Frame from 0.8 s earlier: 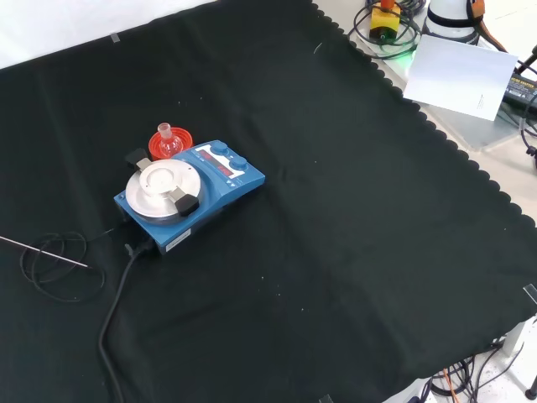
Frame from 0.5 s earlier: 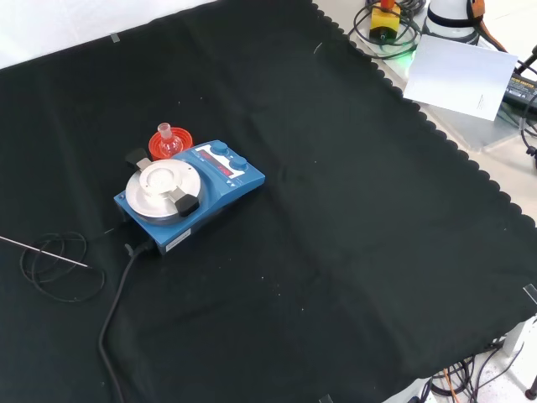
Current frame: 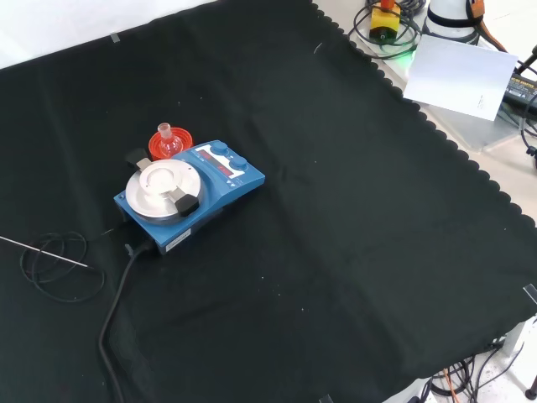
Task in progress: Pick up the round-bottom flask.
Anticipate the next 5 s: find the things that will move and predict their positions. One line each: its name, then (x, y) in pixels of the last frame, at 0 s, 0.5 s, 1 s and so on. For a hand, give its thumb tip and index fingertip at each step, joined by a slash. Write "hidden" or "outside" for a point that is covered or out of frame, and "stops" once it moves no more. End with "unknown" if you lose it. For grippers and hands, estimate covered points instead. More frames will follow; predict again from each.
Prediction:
white five-fingered robot hand: outside outside outside (212, 16)/(165, 7) (198, 42)/(153, 30) (195, 64)/(150, 54) (194, 98)/(152, 91) (193, 112)/(152, 105) (192, 122)/(152, 114) (186, 129)/(148, 120) (181, 130)/(148, 123)

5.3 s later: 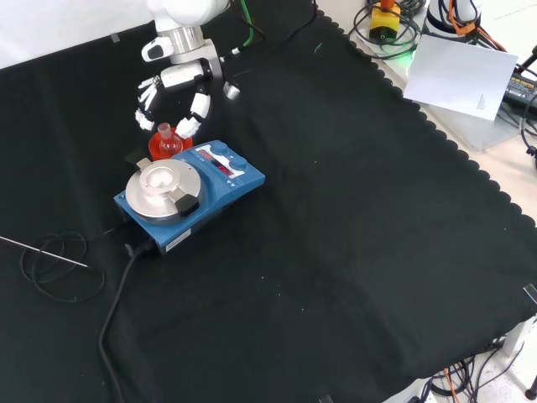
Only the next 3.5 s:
clear glass round-bottom flask: (169, 143) (169, 143) (169, 143) (169, 143) (169, 143) (168, 139) (168, 128) (169, 116)
white five-fingered robot hand: (182, 133)/(150, 128) (180, 134)/(153, 128) (178, 135)/(154, 128) (177, 136)/(157, 129) (176, 137)/(159, 129) (176, 133)/(160, 124) (175, 122)/(159, 113) (178, 110)/(161, 101)

